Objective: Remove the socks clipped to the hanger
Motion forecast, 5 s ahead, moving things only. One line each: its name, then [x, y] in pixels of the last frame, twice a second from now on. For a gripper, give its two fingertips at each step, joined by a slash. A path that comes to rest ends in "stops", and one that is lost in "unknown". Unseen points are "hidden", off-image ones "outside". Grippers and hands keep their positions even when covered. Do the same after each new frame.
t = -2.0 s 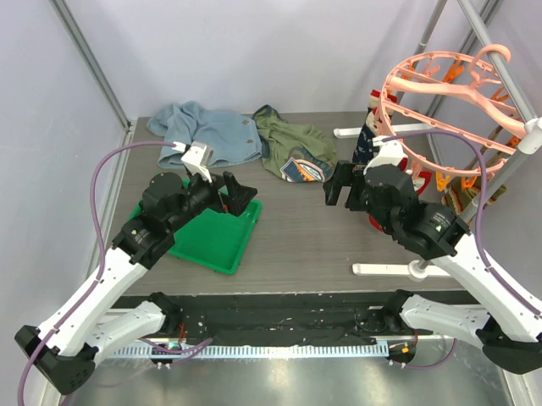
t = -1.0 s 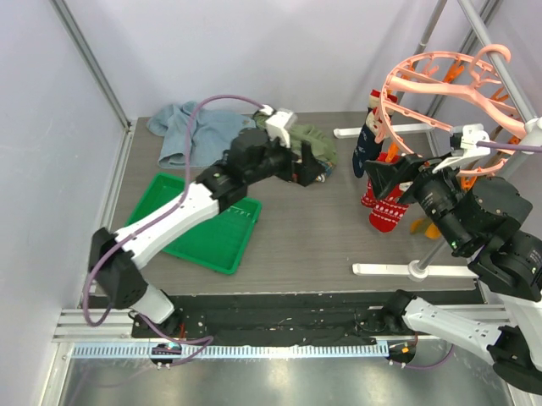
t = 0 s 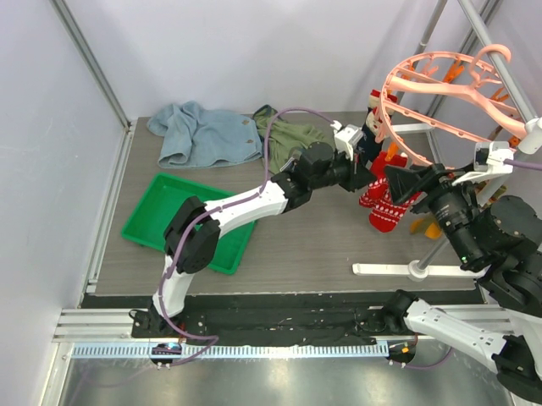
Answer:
red patterned sock: [379, 179] [370, 194] [375, 207] [385, 208] [383, 197] [383, 205] [383, 211] [386, 216] [389, 217] [388, 217] [378, 225]
red patterned sock: [396, 200] [396, 200] [408, 215] [416, 212] [429, 215] [417, 208] [417, 206] [425, 206] [433, 209] [432, 208] [431, 204]
navy Santa sock: [370, 142] [370, 144] [367, 155] [368, 164] [373, 158] [368, 154] [368, 153] hidden [366, 176] [373, 171] [370, 164]
navy Santa sock: [373, 125] [371, 126] [356, 141] [359, 147] [363, 146] [361, 139] [362, 141] [365, 146] [361, 152] [363, 151] [366, 143]
olive striped sock: [462, 195] [462, 195] [468, 185] [458, 174] [473, 173] [473, 173] [474, 175] [473, 175] stops
robot's left gripper: [376, 178]/[377, 178] [373, 193]/[373, 193] [377, 203]/[377, 203] [383, 206]/[384, 206] [385, 194]/[385, 194] [398, 195]/[399, 195] [391, 194]/[406, 201] [393, 155]/[417, 166] [400, 165]/[420, 178] [415, 164]/[424, 170] [422, 168]/[424, 169]
robot's right gripper: [384, 165]/[410, 164] [381, 155]/[405, 161] [387, 152]/[407, 159] [412, 172]/[439, 177] [384, 212]/[411, 204] [370, 217]/[392, 208] [380, 209]/[381, 209] [389, 213]/[389, 213] stops

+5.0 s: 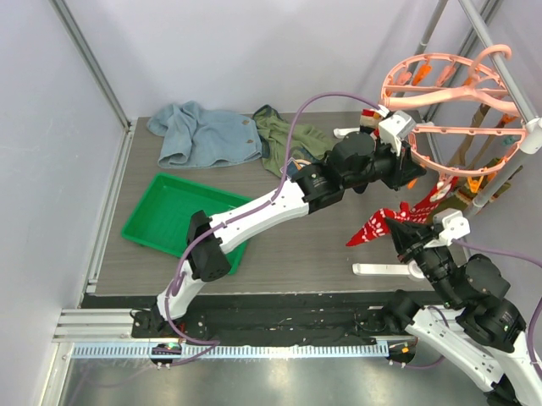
red patterned sock: [379, 225] [377, 225] [356, 221] [334, 213] [276, 210] [220, 215] [219, 221] stops
red patterned sock: [431, 204] [434, 208] hidden [442, 212] [435, 214] [438, 216] [436, 215] [435, 215] [431, 216] stops
navy Santa sock: [370, 163] [371, 175] [367, 169] [377, 175] [376, 174] [376, 178] [376, 178] [375, 177] stops
navy Santa sock: [366, 143] [364, 151] [360, 151] [363, 159] [364, 160] [365, 161] [363, 162] [365, 161] stops
robot's left gripper: [422, 168]/[424, 169] [382, 173]/[406, 187] [330, 194]/[349, 214] [336, 220]/[337, 221] [268, 189]/[268, 189] [197, 204]/[197, 204] [187, 215]/[214, 203] [273, 197]/[301, 200] [365, 199]/[388, 214] [397, 202]/[417, 219] [416, 208]/[431, 221]
robot's right gripper: [387, 216]/[387, 215] [390, 215]/[390, 214] [363, 210]/[363, 210] [345, 207]/[347, 206] [343, 214]/[365, 205] [346, 216]/[369, 207] [347, 213]/[370, 206] [363, 186]/[387, 179] [374, 179]/[396, 173] [383, 181]/[404, 174] [386, 184]/[407, 177]

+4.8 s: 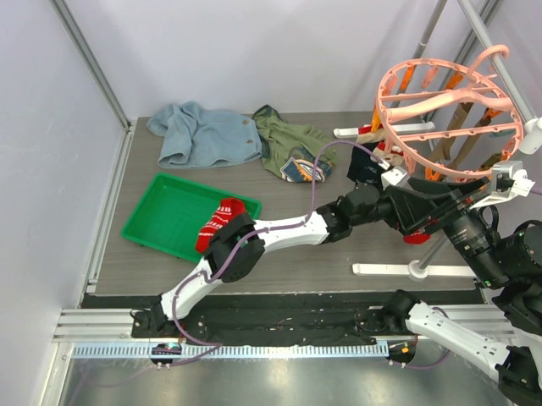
red patterned sock: [429, 217] [428, 216] [414, 208] [401, 203] [394, 206] [386, 209] [381, 210] [379, 209] [376, 208] [374, 207] [368, 216]
navy Santa sock: [375, 174] [370, 173] [371, 169] [372, 164] [369, 151] [364, 148] [370, 142] [365, 142] [368, 140] [367, 138] [362, 134]
navy Santa sock: [363, 157] [363, 155] [364, 151] [364, 146] [366, 137] [364, 131] [372, 125] [369, 126] [373, 123] [372, 123] [370, 120]
olive striped sock: [468, 169] [468, 167] [466, 175] [463, 182] [462, 186] [466, 188] [464, 189] [462, 189] [462, 188] [461, 186] [458, 183]
robot's left gripper: [410, 205]/[429, 221] [415, 221]/[415, 221] [400, 211]/[400, 211] [383, 206]/[383, 206] [372, 211]/[373, 211] stops
robot's right gripper: [386, 184]/[408, 176] [387, 183]/[408, 176] [401, 181]/[423, 182] [411, 170]/[435, 176] [413, 175]/[437, 181] [407, 176]/[431, 182] [400, 169]/[423, 175] [398, 166]/[416, 171] [398, 163]/[413, 166] [399, 162]/[409, 165] [406, 159]/[407, 160]

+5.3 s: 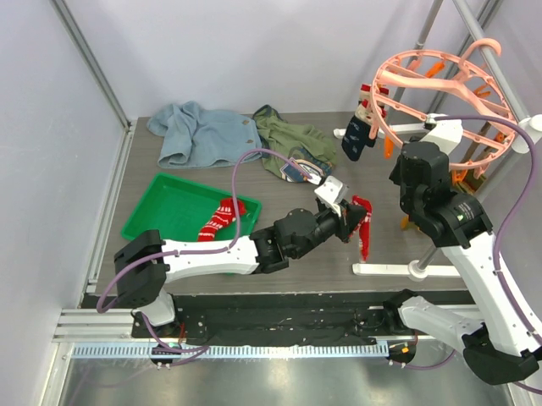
red patterned sock: [362, 225] [289, 195] [247, 216] [219, 238] stops
navy Santa sock: [360, 131] [369, 150] [367, 156] [364, 159] [362, 159] [363, 163] hidden hidden hidden [360, 159] [362, 156]
navy Santa sock: [368, 117] [369, 130] [366, 136] [362, 140] [357, 141] [360, 143] [359, 141] stops
olive striped sock: [455, 181] [458, 181] [461, 180] [463, 178] stops
robot's left gripper: [366, 209]/[366, 209] [296, 182]/[296, 182] [217, 202]/[217, 202] [191, 216]/[219, 205] [210, 197]/[243, 199] [214, 198]/[245, 204] [216, 198]/[247, 204] [218, 198]/[248, 204] [221, 198]/[250, 205] [269, 177]/[295, 189] [322, 155]/[343, 173]
robot's right gripper: [405, 159]/[409, 160] [389, 165]/[416, 171] [387, 181]/[420, 187] [381, 182]/[411, 186] [363, 161]/[385, 166] [352, 147]/[373, 154] [356, 146]/[373, 152] [360, 143]/[382, 151] [374, 146]/[374, 146] [376, 144]/[379, 144] [364, 152]/[371, 153]

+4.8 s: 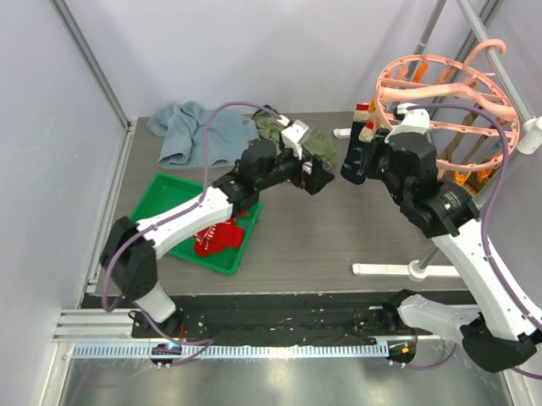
navy Santa sock: [360, 155] [366, 158] [361, 157] [376, 175] [374, 176] [381, 184] [387, 189] [390, 190] [392, 190] [368, 204] [343, 218]
navy Santa sock: [358, 138] [361, 139] [361, 138] [358, 140] [358, 152] [365, 158] [368, 165] stops
olive striped sock: [467, 178] [466, 178] [466, 178] [462, 177] [462, 173] [462, 171] [462, 167] [463, 166] [464, 164] [467, 163] [471, 162]
robot's left gripper: [311, 158]/[333, 175] [344, 149]/[361, 169] [361, 165]/[364, 168] [380, 185]/[381, 186] [379, 189]/[380, 190] [384, 194]/[384, 194] [383, 199]/[384, 199] [387, 203]/[387, 203] [387, 202]/[387, 202] [386, 202]/[386, 202] [334, 208]/[335, 208]
robot's right gripper: [364, 152]/[370, 153] [374, 154]/[381, 155] [376, 152]/[384, 153] [384, 133]/[403, 138] [373, 126]/[394, 131] [384, 138]/[403, 142] [392, 145]/[412, 150] [395, 147]/[412, 151] [389, 148]/[406, 152] [399, 144]/[404, 145] [394, 146]/[406, 149]

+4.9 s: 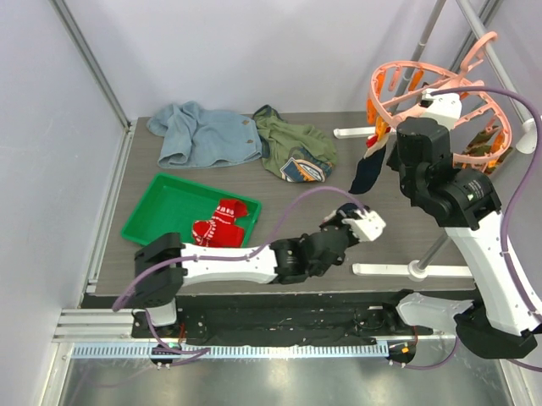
navy Santa sock: [343, 218] hidden [196, 238] [190, 239] stops
robot's left gripper: [349, 212]/[349, 212] [267, 182]/[268, 182] [198, 207]/[202, 206] [176, 205]/[206, 194] [193, 199]/[223, 200] [204, 204]/[231, 210] [206, 204]/[232, 211] [206, 204]/[232, 211] [206, 205]/[232, 211] [206, 205]/[232, 212] [230, 193]/[255, 200]
robot's right gripper: [401, 145]/[407, 146] [373, 156]/[411, 161] [383, 176]/[420, 178] [368, 180]/[405, 180] [347, 157]/[381, 158] [342, 126]/[365, 131] [348, 126]/[369, 131] [354, 136]/[374, 140] [362, 143]/[382, 147] [370, 141]/[372, 142] [372, 142]/[372, 142]

